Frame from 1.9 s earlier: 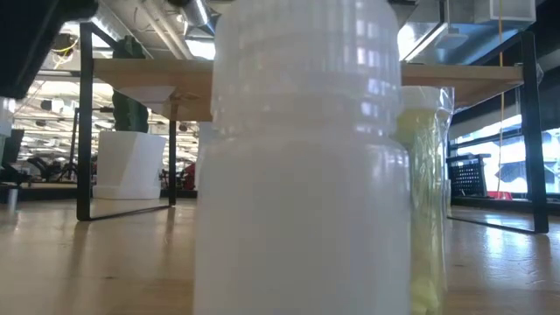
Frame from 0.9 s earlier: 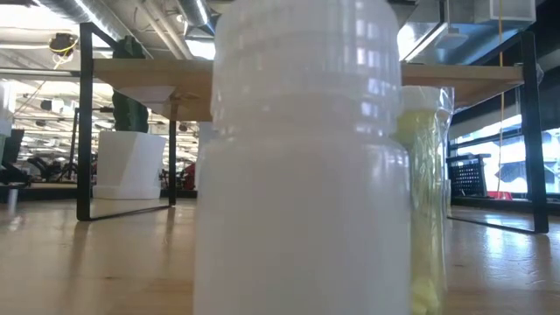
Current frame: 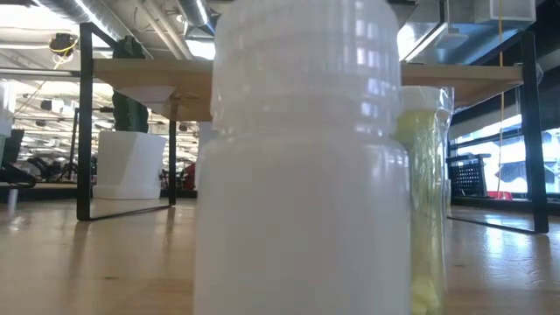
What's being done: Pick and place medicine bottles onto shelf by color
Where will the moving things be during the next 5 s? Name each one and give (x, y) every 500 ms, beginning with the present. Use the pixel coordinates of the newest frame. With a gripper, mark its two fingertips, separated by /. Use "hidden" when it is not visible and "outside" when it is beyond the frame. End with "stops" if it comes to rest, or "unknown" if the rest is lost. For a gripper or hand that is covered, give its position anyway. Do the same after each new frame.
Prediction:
green wrapped bottle: (4, 131) (4, 131) (4, 131) (4, 131) (4, 131) (3, 134) (1, 141) (2, 122) (6, 68) (9, 35) hidden
left gripper: outside outside outside outside (0, 77)/(0, 66) (0, 116)/(0, 107) (0, 131)/(0, 125) (0, 133)/(0, 129) outside outside outside

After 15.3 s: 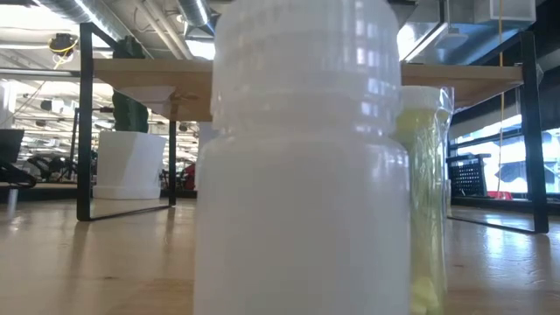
yellow wrapped bottle: (411, 206) (411, 206) (411, 206) (409, 206) (392, 206) (379, 205) (377, 163) (372, 95) (367, 27) hidden hidden
right gripper: outside (319, 57)/(487, 50) (313, 92)/(476, 94) (314, 118)/(468, 124) (323, 144)/(433, 155) (340, 143)/(412, 151) outside outside outside outside outside

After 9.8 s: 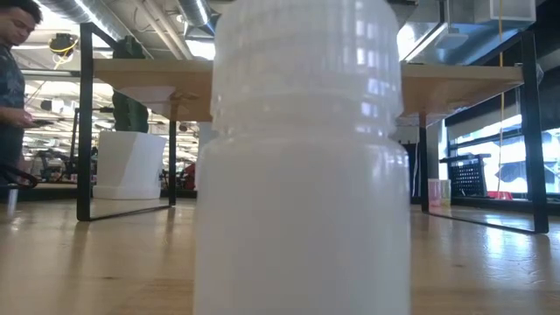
white plastic bottle: (303, 166) (303, 166) (303, 166) (303, 166) (303, 166) (290, 167) (277, 167) (247, 152) (166, 88) hidden hidden
right gripper: outside outside outside outside (185, 48)/(403, 0) (189, 78)/(383, 57) (192, 108)/(363, 114) (194, 131)/(347, 159) outside outside outside

